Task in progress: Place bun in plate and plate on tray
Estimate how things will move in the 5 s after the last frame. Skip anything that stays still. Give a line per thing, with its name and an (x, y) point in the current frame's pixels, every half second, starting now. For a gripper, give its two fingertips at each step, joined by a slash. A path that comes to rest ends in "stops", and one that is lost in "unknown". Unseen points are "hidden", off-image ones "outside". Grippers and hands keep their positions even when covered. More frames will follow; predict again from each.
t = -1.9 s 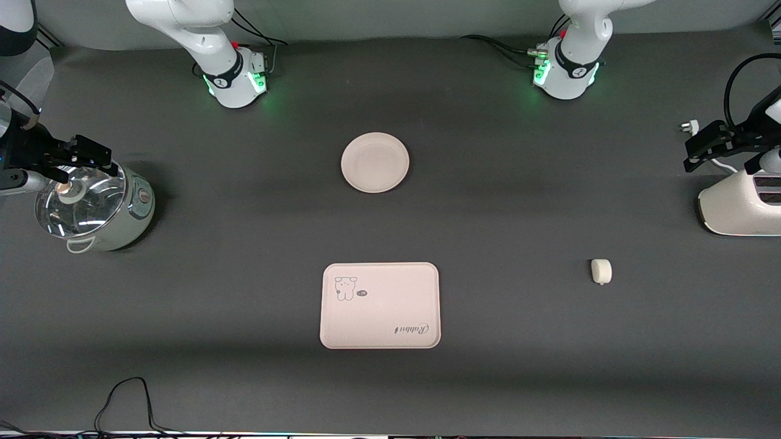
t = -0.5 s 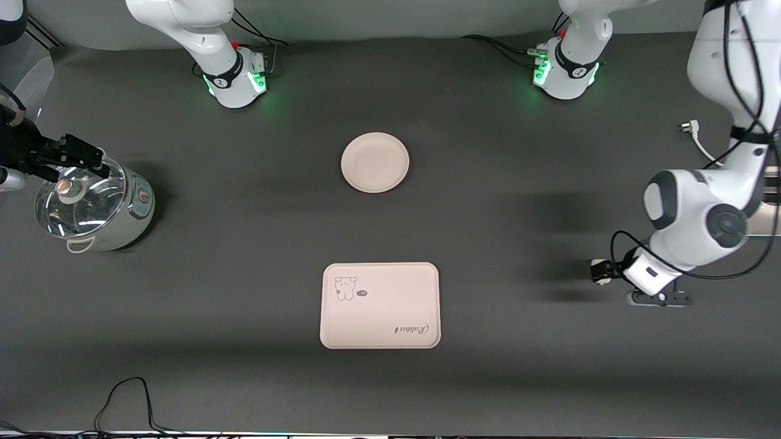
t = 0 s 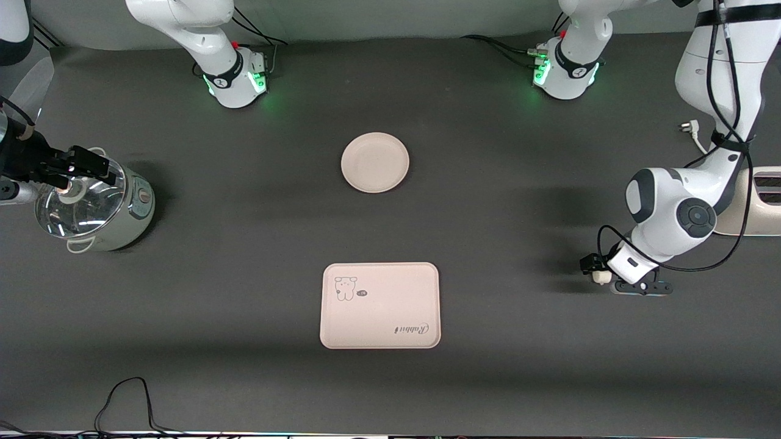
white bun: (600, 271) (600, 271) (600, 271) (600, 245) (520, 177) (416, 126) hidden hidden hidden hidden hidden
robot's left gripper: (585, 272)/(618, 273) (588, 270)/(615, 271) (595, 271)/(606, 272) (597, 248)/(610, 247) (522, 173)/(536, 170) (401, 121)/(414, 119) (370, 134)/(382, 132) (370, 155)/(381, 153) (375, 164)/(386, 162) (365, 166)/(393, 161) (369, 173)/(400, 166)
robot's right gripper: (69, 184)/(113, 181) (81, 198)/(121, 196) (74, 206)/(113, 205) (74, 207)/(115, 205) (79, 211)/(119, 209) (82, 213)/(122, 211) (82, 215)/(122, 213) (91, 219)/(129, 217) (99, 220)/(136, 218) (115, 222)/(152, 219) (130, 223)/(166, 222)

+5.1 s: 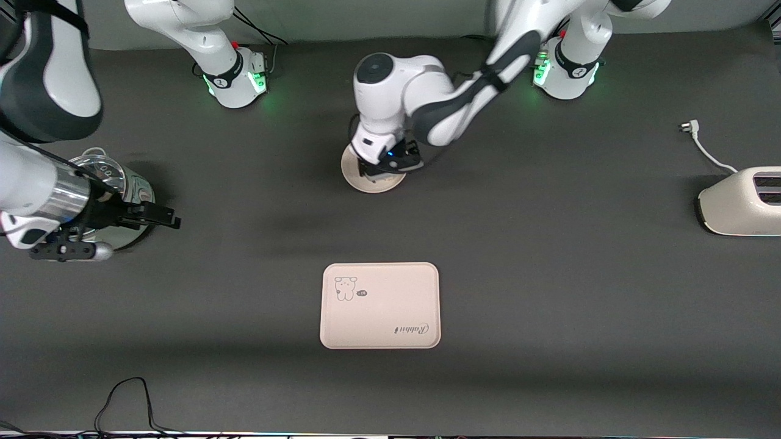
white bun: hidden hidden hidden (387, 168) (387, 168) (387, 168) (387, 168) (388, 172) (390, 181) (383, 194) (371, 209)
round beige plate: (375, 162) (375, 162) (375, 162) (375, 162) (375, 162) (375, 162) (375, 162) (377, 165) (380, 171) (374, 182) (359, 197)
robot's left gripper: (376, 180)/(409, 172) (482, 232)/(520, 219) (615, 233)/(661, 222) (695, 211)/(748, 202) (693, 182)/(747, 177) (683, 176)/(735, 173) (684, 167)/(738, 164) (670, 167)/(723, 165) (667, 167)/(720, 167) stops
robot's right gripper: (142, 225)/(179, 225) (193, 230)/(226, 230) (250, 226)/(279, 226) (298, 199)/(326, 197) (319, 180)/(347, 177) (326, 176)/(354, 174) (332, 171)/(358, 170) (341, 172)/(350, 171) (349, 169)/(351, 168) (340, 179)/(341, 179) (320, 191)/(322, 191)

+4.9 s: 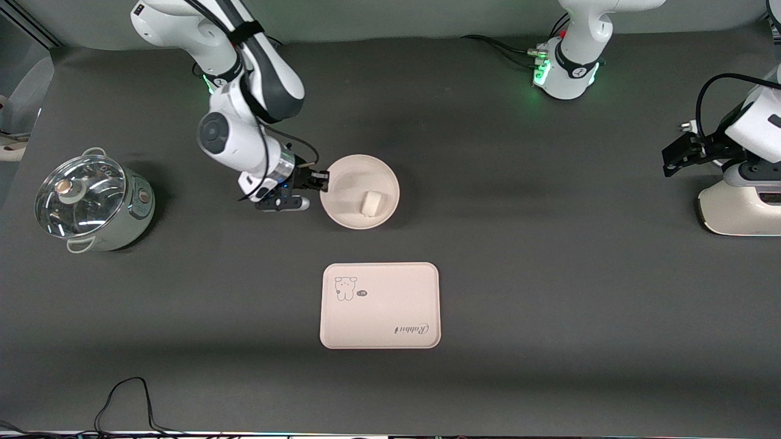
white bun: (371, 204) (369, 239) (370, 275) (381, 309) (381, 321) (386, 321) stops
round beige plate: (360, 191) (356, 225) (356, 259) (368, 293) (369, 305) (377, 306) stops
robot's right gripper: (323, 189)/(325, 189) (289, 209)/(291, 209) (320, 255)/(322, 255) (328, 283)/(329, 284) (339, 292)/(340, 293) (344, 293)/(345, 294) (342, 291)/(350, 295) (319, 290)/(346, 298) (229, 264)/(268, 266) (157, 220)/(202, 219) (112, 211)/(156, 209)

